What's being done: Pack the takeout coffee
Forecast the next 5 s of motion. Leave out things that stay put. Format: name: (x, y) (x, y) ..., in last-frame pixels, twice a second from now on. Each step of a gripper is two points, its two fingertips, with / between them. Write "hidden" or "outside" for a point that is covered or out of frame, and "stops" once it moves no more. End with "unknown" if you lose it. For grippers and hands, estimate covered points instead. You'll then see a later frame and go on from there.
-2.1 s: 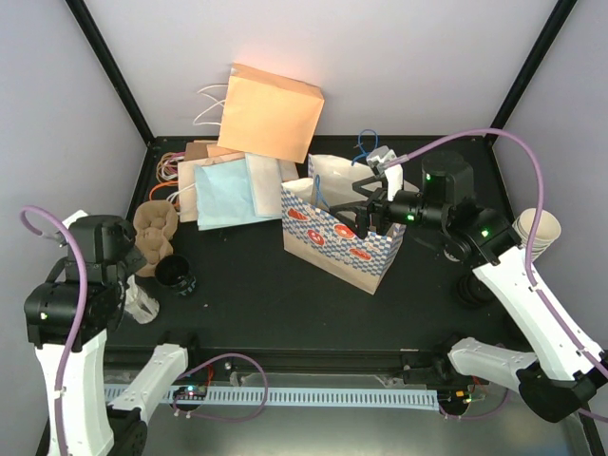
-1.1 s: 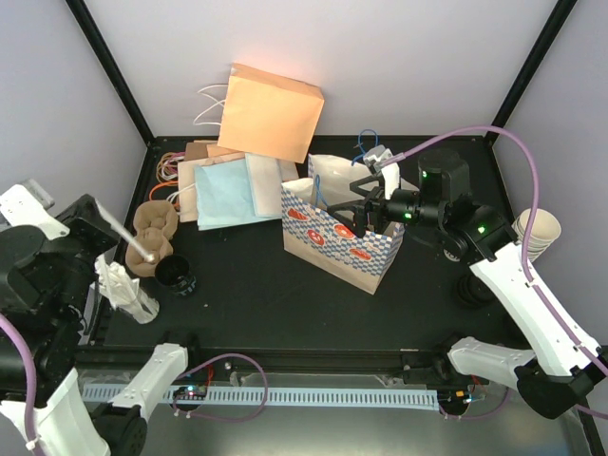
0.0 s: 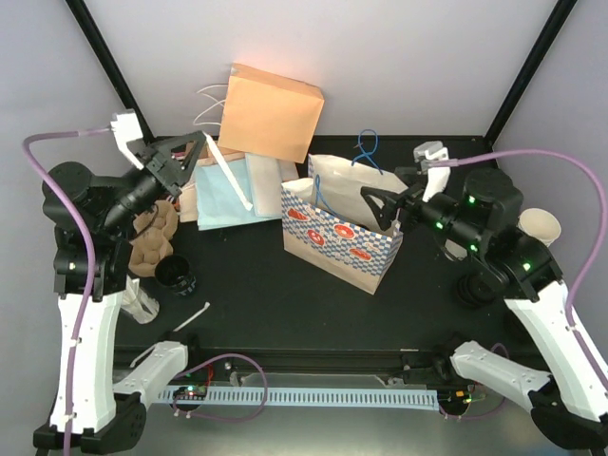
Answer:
white wrapped straw: (228, 172) (274, 138) (319, 163) (330, 181) (331, 194) (333, 204) stops
left gripper: (201, 132)/(205, 137) (248, 90)/(251, 95) (302, 97)/(306, 104) (289, 149)/(291, 163) (256, 210)/(257, 233) (229, 264)/(228, 293) (227, 284)/(231, 302) (221, 291)/(229, 304) (203, 303)/(213, 318) (193, 310)/(202, 325) (195, 313)/(200, 322)
right gripper: (362, 190)/(395, 171) (382, 184)/(420, 168) (389, 183)/(429, 168) (368, 191)/(402, 171) (340, 200)/(368, 175) (319, 209)/(341, 179) (327, 213)/(348, 180) (328, 216)/(349, 181) stops

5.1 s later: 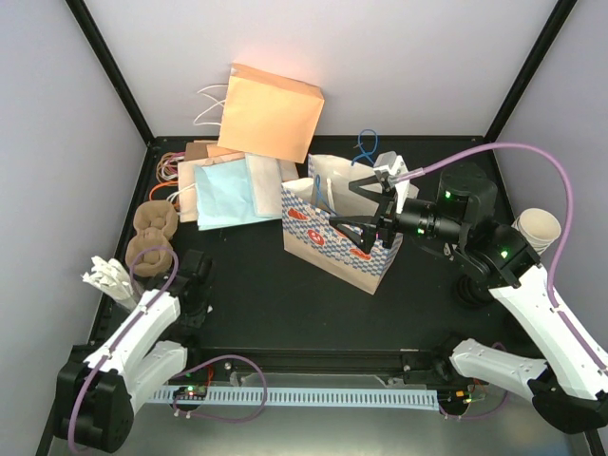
white wrapped straw: (171, 337) (179, 332) (197, 319) (210, 303) (209, 262) (233, 172) (285, 113) (319, 128) (348, 167) (357, 208) (357, 224)
black coffee cup: hidden hidden hidden hidden hidden (191, 255) (198, 256) (202, 260) (205, 262) (207, 265) (208, 268)
left gripper: (195, 313)/(199, 321) (201, 312)/(205, 318) (221, 300)/(223, 307) (237, 286)/(238, 293) (237, 258)/(238, 264) (254, 198)/(255, 203) (291, 163)/(292, 168) (304, 167)/(306, 172) (309, 179)/(312, 186) (285, 194)/(292, 197) (250, 225)/(262, 229)
right gripper: (329, 220)/(349, 185) (329, 221)/(348, 185) (327, 221)/(346, 185) (326, 220)/(345, 184) (326, 220)/(345, 184) (332, 215)/(354, 181) (356, 204)/(386, 176) (365, 202)/(398, 179) (370, 202)/(404, 179) (365, 203)/(398, 179) (361, 205)/(392, 180)

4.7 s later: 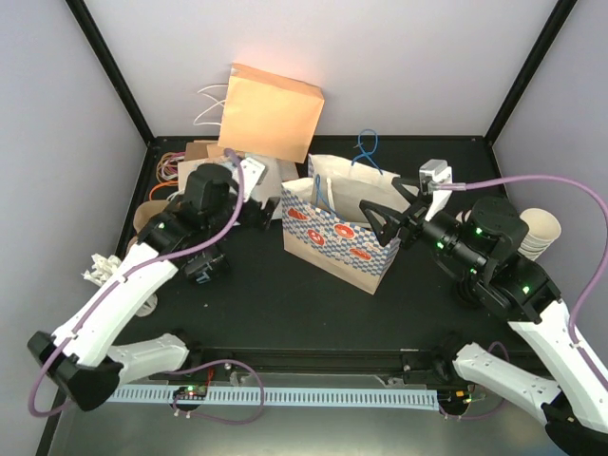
black coffee cup: (207, 267) (208, 269) (207, 268) (204, 266) (206, 265) (206, 265) (200, 265) (213, 260) (221, 257) stops
left gripper: (269, 201)/(278, 201) (237, 241)/(251, 247) (227, 256)/(243, 260) (217, 255)/(236, 256) (210, 254)/(232, 254) (213, 258)/(235, 257) (210, 257)/(232, 255) (195, 258)/(219, 250) (204, 257)/(231, 251) (215, 257)/(241, 255) (214, 256)/(238, 254)

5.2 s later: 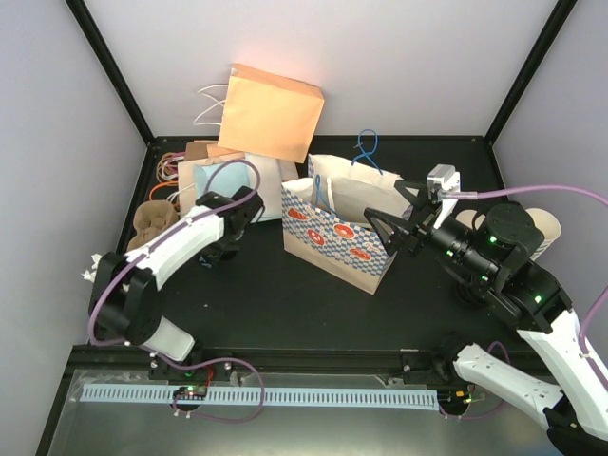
black coffee cup: (217, 253) (237, 261) (243, 264) (241, 264) (221, 256) (203, 248) (192, 246) (188, 246) stops
left gripper: (211, 254)/(235, 252) (189, 259)/(216, 245) (214, 266)/(240, 260) (237, 271)/(261, 274) (213, 263)/(235, 262) (189, 257)/(208, 249) (175, 252)/(194, 242) (172, 248)/(191, 236) (179, 225)/(194, 216) (252, 207)/(242, 228) (269, 223)/(255, 248)
right gripper: (365, 211)/(395, 183) (366, 213)/(396, 184) (366, 213)/(396, 184) (366, 213)/(397, 184) (365, 212)/(396, 183) (364, 211)/(395, 182) (363, 211)/(394, 182) (363, 212)/(394, 182) (360, 207)/(392, 180) (364, 203)/(402, 187) (403, 233)/(419, 206)

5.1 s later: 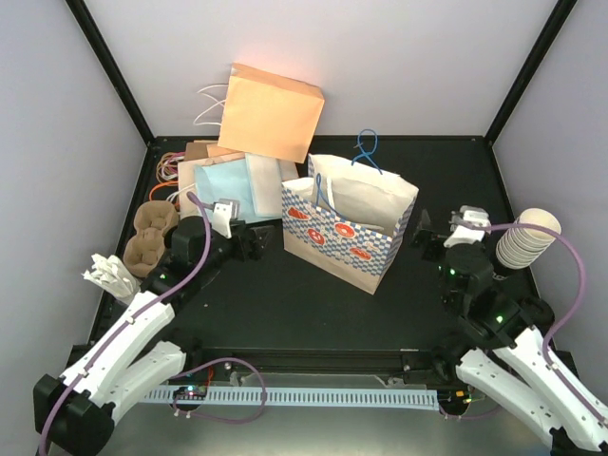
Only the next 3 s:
left gripper: (273, 228)/(258, 254) (254, 221)/(249, 247) (238, 215)/(240, 241) (228, 209)/(231, 235) (224, 208)/(226, 234) stops
right gripper: (414, 241)/(424, 211) (412, 241)/(423, 212) (411, 239)/(422, 211) (411, 232)/(420, 206) stops

